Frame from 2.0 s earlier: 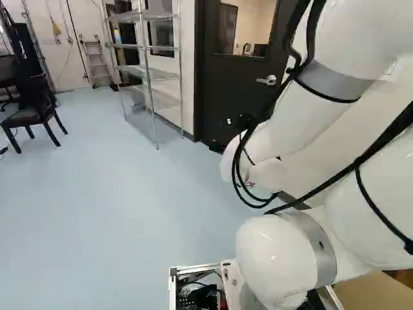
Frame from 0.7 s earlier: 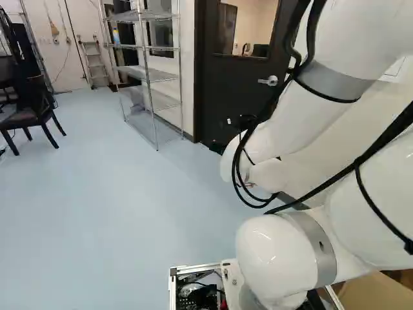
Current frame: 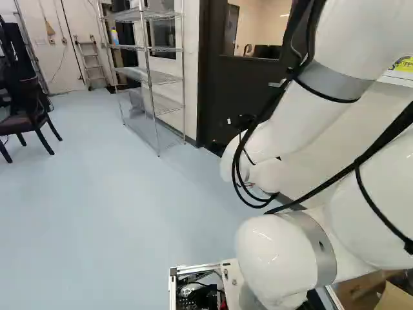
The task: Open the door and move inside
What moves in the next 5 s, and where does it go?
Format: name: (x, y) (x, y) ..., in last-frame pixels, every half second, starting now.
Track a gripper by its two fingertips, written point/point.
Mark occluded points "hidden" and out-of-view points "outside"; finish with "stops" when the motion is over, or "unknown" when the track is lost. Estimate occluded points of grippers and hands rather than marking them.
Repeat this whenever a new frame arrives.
black door with window: (247, 84) (243, 86) (229, 88) (214, 89) (197, 92) (181, 94) (168, 100) (168, 105) (171, 107) stops
robot's right gripper: (214, 140)/(242, 139) (214, 140)/(242, 139) (214, 140)/(242, 139) (214, 140)/(242, 139) (214, 140)/(242, 139) (214, 140)/(242, 139) (214, 140)/(242, 139) (214, 140)/(242, 139) (214, 140)/(242, 139) (213, 131)/(241, 130) (213, 121)/(240, 120)

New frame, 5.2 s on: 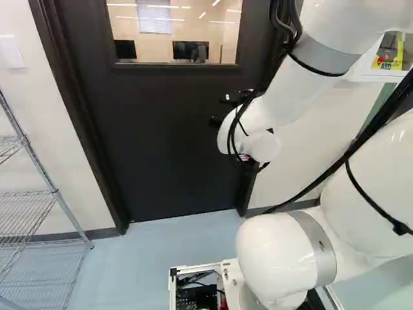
robot's right gripper: (212, 117)/(240, 117) (212, 109)/(240, 108) (212, 100)/(240, 100) (213, 92)/(241, 92) (214, 88)/(242, 88) (213, 90)/(239, 91) (215, 96)/(240, 97) (215, 103)/(240, 103) (215, 110)/(239, 110) (216, 113)/(240, 114) (222, 114)/(245, 118)

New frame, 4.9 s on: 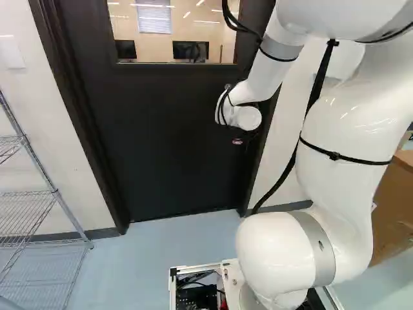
black door with window: (170, 106) (170, 105) (169, 104) (168, 103) (166, 102) (164, 101) (161, 99) (159, 98) stops
robot's right gripper: (221, 113)/(244, 117) (224, 113)/(246, 119) (224, 110)/(245, 116) (224, 107)/(243, 113) (220, 105)/(239, 110) (208, 104)/(227, 107) (194, 104)/(213, 102) (189, 104)/(206, 101) (188, 105)/(206, 102) (189, 107)/(207, 104) (189, 109)/(208, 105)

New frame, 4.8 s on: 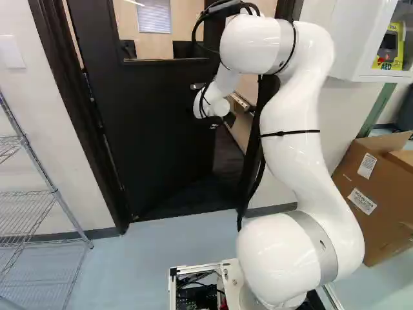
black door with window: (157, 98) (157, 98) (157, 98) (157, 98) (157, 98) (157, 98) (157, 98) (158, 98) (159, 99) (162, 101) (165, 103)
robot's right gripper: (189, 108)/(208, 105) (189, 109)/(209, 105) (189, 112)/(210, 108) (191, 114)/(213, 111) (195, 117)/(218, 115) (200, 120)/(224, 119) (202, 122)/(228, 122) stops

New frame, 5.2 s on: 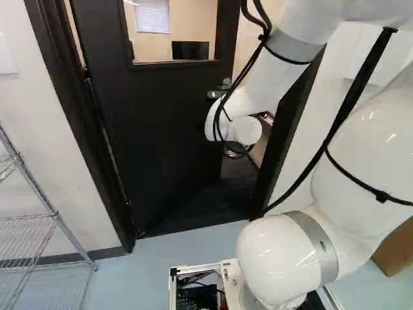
black door with window: (166, 104) (156, 108) (162, 111) (169, 114) (175, 117) (178, 119) (176, 118) (170, 117) (164, 116) (157, 115) (151, 113)
robot's right gripper: (202, 122)/(228, 122) (202, 122)/(228, 122) (202, 122)/(228, 122) (202, 122)/(228, 122) (202, 122)/(228, 122) (202, 122)/(228, 122) (200, 121)/(225, 120) (196, 118)/(220, 117) (189, 116)/(213, 115) (181, 114)/(204, 112) (172, 112)/(194, 110)

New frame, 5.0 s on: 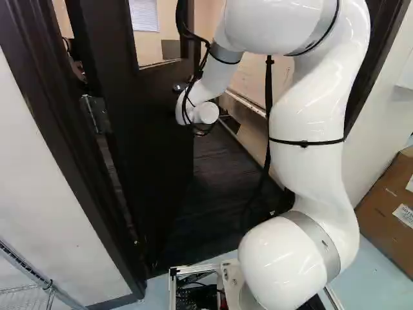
black door with window: (151, 113) (142, 111) (135, 110) (128, 109) (124, 109) stops
robot's right gripper: (172, 112)/(194, 110) (163, 111)/(185, 107) (153, 111)/(174, 105) (144, 111)/(164, 104) (136, 112)/(156, 103) (134, 113)/(153, 103) (140, 112)/(159, 103) (149, 112)/(168, 103) (156, 113)/(175, 104) (160, 113)/(179, 105) (165, 113)/(185, 106)

